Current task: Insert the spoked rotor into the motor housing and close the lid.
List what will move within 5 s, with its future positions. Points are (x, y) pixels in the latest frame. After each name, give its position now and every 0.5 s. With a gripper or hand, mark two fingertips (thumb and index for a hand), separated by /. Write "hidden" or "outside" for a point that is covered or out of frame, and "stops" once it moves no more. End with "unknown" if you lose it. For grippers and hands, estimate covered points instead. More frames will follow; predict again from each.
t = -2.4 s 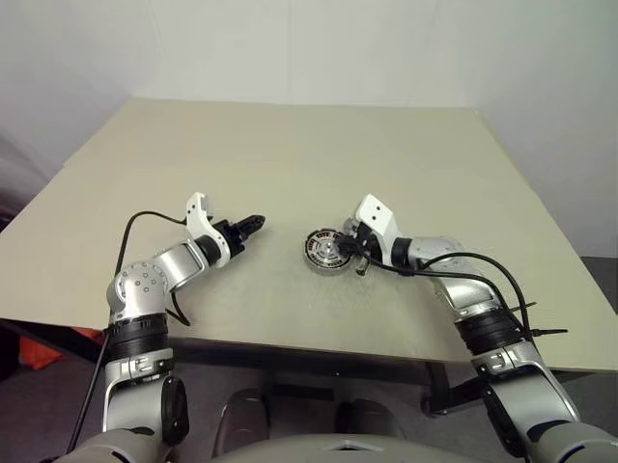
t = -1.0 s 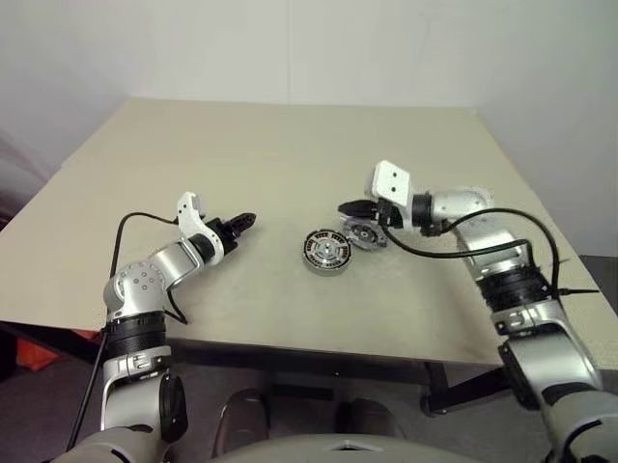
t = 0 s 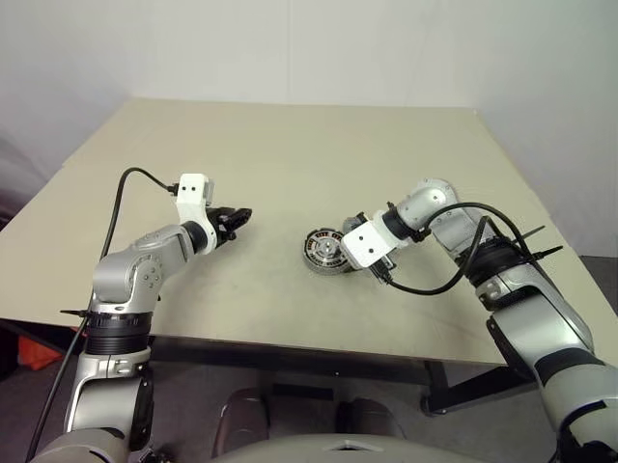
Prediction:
round motor housing with spoked rotor: (327, 252) (324, 251) (320, 253) (317, 250) (303, 250) (289, 249) stops
round gray motor lid: (364, 233) (361, 233) (341, 223) (344, 226) (346, 243) (339, 256) (337, 259) stops
left gripper: (252, 211)/(248, 208) (255, 214)/(251, 212) (258, 215)/(254, 213) (261, 217)/(257, 215) (257, 222)/(253, 219) (251, 224)/(247, 221) (255, 224)/(251, 221) (259, 225)/(255, 222) (276, 229)/(272, 226) (278, 233)/(274, 230) (275, 235)/(271, 232)
right gripper: (344, 271)/(340, 265) (338, 277)/(334, 272) (338, 274)/(334, 269) (327, 268)/(325, 263) (301, 263)/(300, 259) (275, 251)/(275, 248) (268, 230)/(269, 226) (262, 208)/(264, 205) (342, 215)/(343, 212) (371, 248)/(372, 245) (369, 259)/(370, 256)

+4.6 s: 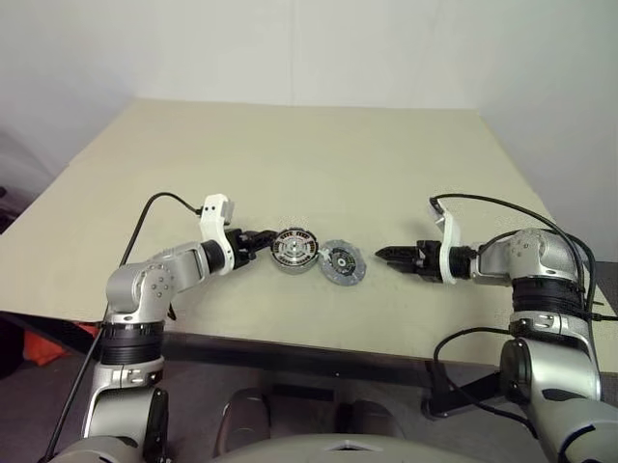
round motor housing with spoked rotor: (295, 251) (292, 252) (287, 253) (281, 250) (283, 250) (284, 250) (285, 250) (281, 251) stops
round gray motor lid: (342, 262) (339, 263) (334, 263) (325, 258) (328, 257) stops
right gripper: (375, 255)/(376, 252) (368, 259)/(369, 258) (348, 260)/(349, 258) (336, 255)/(337, 253) (342, 247)/(343, 245) (347, 239)/(348, 237) (356, 244)/(357, 242) (345, 247)/(345, 244) (343, 248)/(340, 241) (345, 246)/(339, 236) (342, 242)/(333, 231)

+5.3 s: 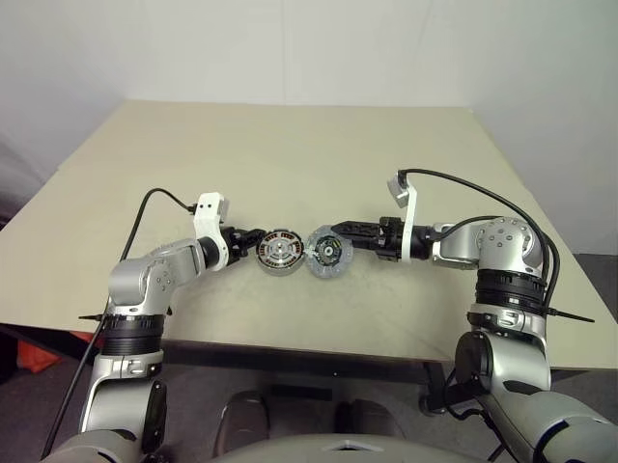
round gray motor lid: (328, 252) (326, 255) (330, 259) (334, 261) (332, 261) (323, 267) (316, 271) (310, 276) stops
left gripper: (267, 231)/(263, 229) (260, 227)/(256, 225) (255, 224)/(251, 221) (250, 220)/(246, 217) (247, 219)/(243, 216) (244, 216)/(240, 214) (241, 212)/(237, 209) (242, 208)/(238, 206) (249, 209)/(245, 206) (252, 210)/(249, 207) (253, 211)/(249, 209)
right gripper: (340, 240)/(330, 228) (331, 237)/(320, 224) (335, 243)/(325, 232) (345, 253)/(336, 246) (348, 257)/(338, 251) (326, 254)/(316, 245) (311, 254)/(300, 246) (302, 254)/(292, 247) (319, 250)/(315, 245) (329, 256)/(328, 254) (336, 270)/(335, 268)

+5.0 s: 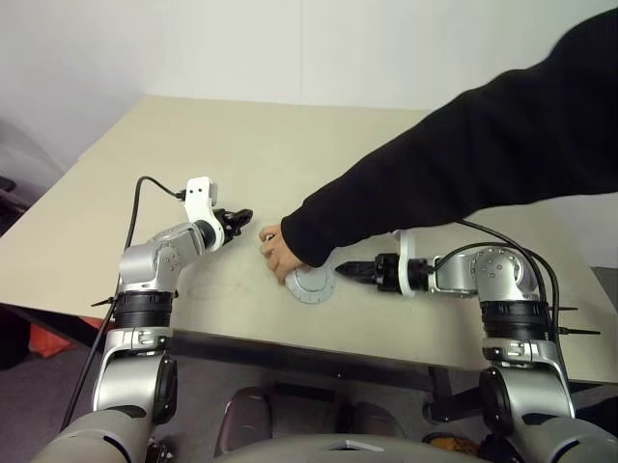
round gray motor lid: (310, 277) (322, 271) (335, 264) (346, 259) (349, 262) (346, 263) (344, 263) stops
left gripper: (253, 211)/(249, 209) (254, 212)/(250, 210) (255, 213)/(251, 210) (258, 214)/(254, 211) (261, 217)/(258, 215) (260, 213)/(247, 209) (257, 214)/(239, 209) (255, 224)/(237, 218) (253, 228)/(235, 223) stops
right gripper: (336, 270)/(335, 268) (347, 257)/(346, 254) (353, 252)/(352, 248) (363, 244)/(364, 240) (377, 239)/(379, 235) (379, 224)/(392, 217) (376, 237)/(391, 230) (374, 276)/(379, 273) (375, 284)/(376, 282) (377, 284)/(378, 282) (376, 291)/(377, 289)
human hand: (280, 235)/(263, 240) (325, 219)/(311, 225) (381, 200)/(370, 205) (486, 222)/(473, 233) (544, 252)/(538, 272) (570, 287)/(535, 293) outside outside (379, 212)/(374, 214) (361, 219)/(354, 223) (338, 248)/(330, 263)

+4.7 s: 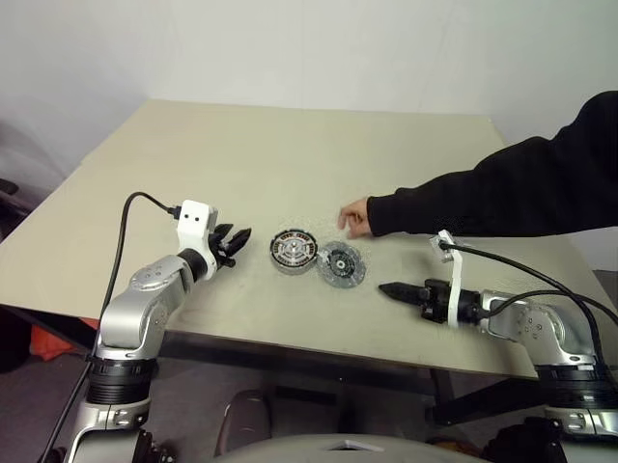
round motor housing with spoked rotor: (294, 252) (294, 252) (293, 253) (293, 255) (293, 255) (281, 253) (287, 253) (294, 253) (293, 253) (292, 254) (284, 251)
round gray motor lid: (341, 264) (342, 265) (340, 265) (339, 268) (339, 268) (328, 258) (333, 255) (342, 255) (340, 254) (339, 254) (327, 242)
right gripper: (378, 287)/(379, 286) (376, 293)/(377, 291) (374, 298)/(375, 296) (374, 307)/(375, 305) (364, 312)/(365, 310) (289, 272)/(290, 270) (290, 268)/(291, 266) (319, 273)/(321, 271) (333, 279)/(335, 277) (339, 281)/(341, 278) (330, 266)/(332, 263)
human hand: (350, 224)/(341, 229) (330, 264)/(323, 287) (427, 191)/(421, 191) outside (604, 300)/(577, 318) (569, 324)/(510, 304) (593, 324)/(562, 318) (607, 338)/(599, 334) outside outside (604, 323)/(607, 337)

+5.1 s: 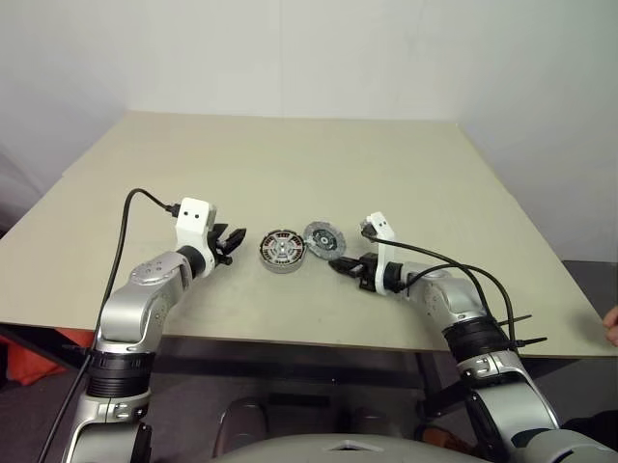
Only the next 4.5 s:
round gray motor lid: (324, 240) (310, 229) (310, 228) (313, 231) (314, 231) (318, 231) (317, 231) (315, 231) (316, 229) (317, 223)
right gripper: (328, 263)/(330, 260) (322, 248)/(323, 245) (319, 242)/(320, 239) (307, 232)/(305, 227) (338, 232)/(336, 227) (336, 244)/(325, 229) (339, 245)/(329, 231) (327, 246)/(318, 230) (321, 241)/(314, 229) (322, 233)/(320, 226)
human hand: (604, 323)/(607, 337) (609, 321)/(612, 334) (608, 317)/(612, 330) (608, 312)/(613, 323) outside outside outside outside outside outside

